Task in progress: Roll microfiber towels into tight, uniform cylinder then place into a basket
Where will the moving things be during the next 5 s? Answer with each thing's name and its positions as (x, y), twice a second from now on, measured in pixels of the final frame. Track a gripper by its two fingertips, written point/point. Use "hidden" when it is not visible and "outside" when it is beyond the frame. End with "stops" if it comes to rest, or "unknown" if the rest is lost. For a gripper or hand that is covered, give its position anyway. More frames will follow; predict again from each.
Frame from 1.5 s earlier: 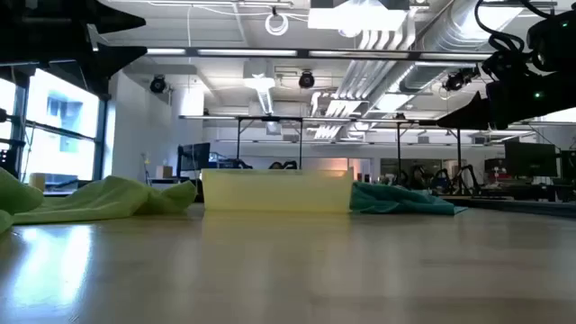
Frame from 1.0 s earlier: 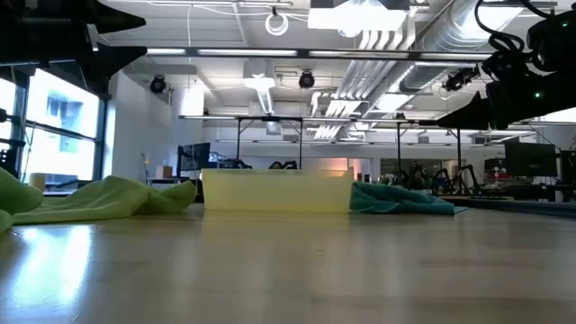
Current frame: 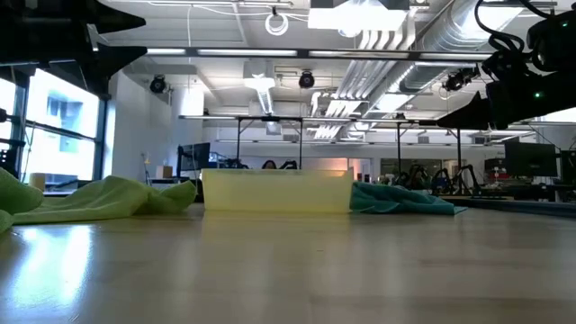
robot's left gripper: (149, 39)/(148, 13) (149, 39)/(148, 13) (149, 39)/(148, 13) (149, 39)/(148, 13) (149, 39)/(148, 13) (149, 39)/(147, 13) (143, 51)/(149, 30) (142, 54)/(148, 31) (137, 9)/outside outside (194, 3)/outside
robot's right gripper: (436, 124)/(438, 125) (436, 124)/(438, 125) (436, 124)/(438, 125) (436, 124)/(438, 125) (436, 124)/(438, 125) (436, 124)/(438, 125) (436, 124)/(438, 125) (436, 124)/(438, 125) (435, 118)/(437, 119) (433, 81)/(434, 85) (436, 60)/(437, 65)

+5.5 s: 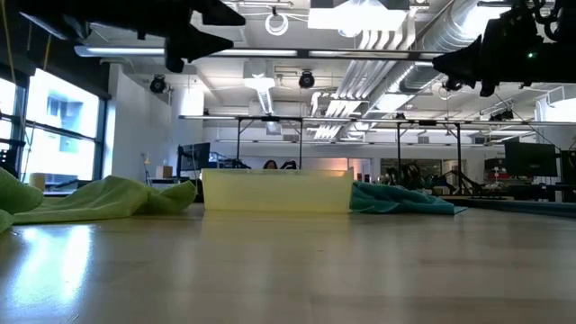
teal microfiber towel: (398, 201) (398, 201) (398, 201) (398, 201) (405, 202) (425, 204) (424, 204) (424, 205) (424, 205) (424, 205) (401, 205)
robot's left gripper: (239, 34)/(250, 12) (283, 45)/(299, 28) (294, 41)/(312, 23) (294, 39)/(311, 22) (294, 40)/(311, 22) (295, 41)/(312, 24) (310, 44)/(323, 22) (309, 45)/(322, 23) (309, 53)/(323, 26) (308, 40)/(321, 2) (310, 67)/(324, 42)
robot's right gripper: (430, 64)/(432, 68) (402, 103)/(405, 106) (406, 165)/(411, 166) (413, 200)/(417, 201) (435, 209)/(432, 215) (460, 193)/(449, 200) (407, 205)/(403, 205) (416, 216)/(413, 215) (389, 190)/(387, 190) (423, 210)/(421, 208) (423, 222)/(420, 222)

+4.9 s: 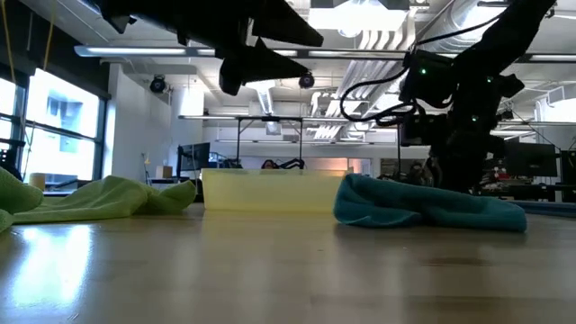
teal microfiber towel: (421, 205) (319, 207) (269, 207) (261, 207) (261, 207) (262, 205) (268, 189) (295, 148) (345, 109) (322, 99) (325, 106)
robot's left gripper: (311, 63)/(325, 34) (310, 62)/(323, 41) (284, 109)/(299, 91) (273, 127)/(286, 107) (265, 161)/(278, 145) (294, 117)/(309, 81) (303, 95)/(317, 74) (317, 47)/(335, 33) (313, 74)/(329, 58) (332, 29)/(350, 5) (332, 30)/(351, 1)
robot's right gripper: (435, 218)/(431, 218) (351, 222)/(352, 224) (310, 185)/(310, 187) (367, 208)/(360, 207) (381, 233)/(375, 231) (373, 227)/(373, 226) (352, 119)/(352, 119) (337, 21)/(337, 21) outside outside outside

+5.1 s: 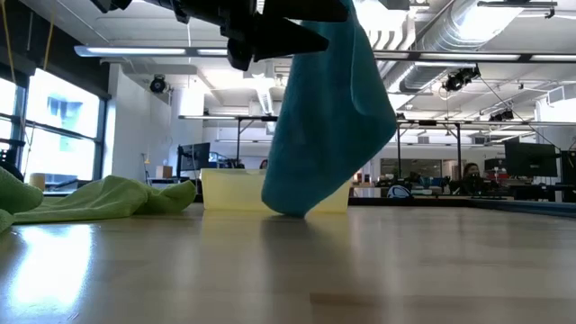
teal microfiber towel: (326, 108) (310, 117) (312, 116) (314, 118) (334, 115) (325, 108) (320, 111) (323, 117) (313, 133) (302, 130) (322, 157)
robot's left gripper: (331, 32)/(351, 2) (340, 44)/(358, 11) (334, 52)/(344, 35) (328, 59)/(328, 58) outside outside (258, 27)/(258, 27) (255, 9)/(255, 9) (230, 61)/(230, 61) (238, 22)/(238, 22) (174, 122)/(174, 122)
robot's right gripper: outside outside outside outside (397, 24)/(397, 24) (425, 27)/(425, 27) (385, 30)/(385, 30) (400, 62)/(400, 62) (383, 65)/(383, 65) (380, 41)/(380, 41) (469, 93)/(469, 93)

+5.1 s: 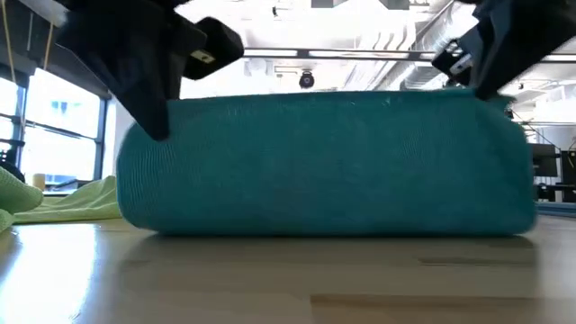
teal microfiber towel: (328, 165) (342, 189) (343, 198) (345, 207) (343, 207) (341, 210) (343, 213) (344, 216) (345, 217) (338, 217) (322, 222)
robot's left gripper: (167, 118)/(167, 118) (214, 137)/(213, 137) (228, 178)/(228, 178) (243, 174)/(243, 174) (242, 171)/(242, 171) (241, 171)/(241, 172) (243, 171)/(243, 172) (241, 167)/(240, 174) (234, 194)/(231, 196) (230, 214)/(231, 215) (268, 188)/(268, 183)
robot's right gripper: (476, 102)/(476, 102) (459, 162)/(459, 162) (427, 183)/(427, 183) (435, 188)/(435, 188) (428, 187)/(428, 187) (425, 186)/(420, 181) (437, 190)/(431, 187) (444, 193)/(437, 190) (443, 195)/(438, 195) (437, 229)/(433, 224) (409, 192)/(407, 185)

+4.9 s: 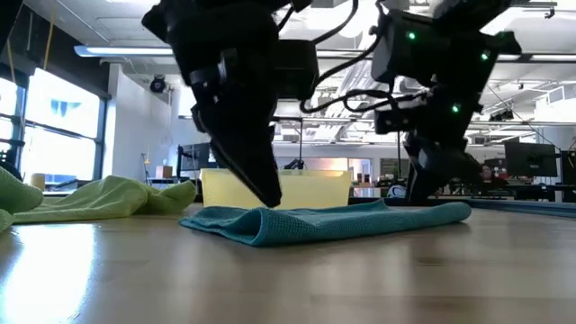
teal microfiber towel: (322, 222) (322, 222) (313, 226) (364, 230) (364, 230) (364, 230) (364, 230) (364, 230) (366, 230) (371, 230) (374, 231)
robot's left gripper: (276, 190)/(278, 184) (233, 200)/(232, 201) (226, 214)/(226, 214) (256, 190)/(251, 189) (233, 181)/(221, 185) (210, 149)/(198, 147) (214, 125)/(197, 125) (241, 202)/(209, 220) (277, 194)/(246, 218) (293, 176)/(261, 198) (280, 177)/(246, 196)
robot's right gripper: (410, 201)/(408, 193) (435, 200)/(435, 195) (425, 218)/(424, 209) (415, 194)/(413, 185) (429, 157)/(428, 154) (446, 154)/(444, 153) (406, 137)/(400, 142) (448, 150)/(428, 158) (511, 157)/(471, 163) (507, 223)/(463, 211) (486, 259)/(455, 243)

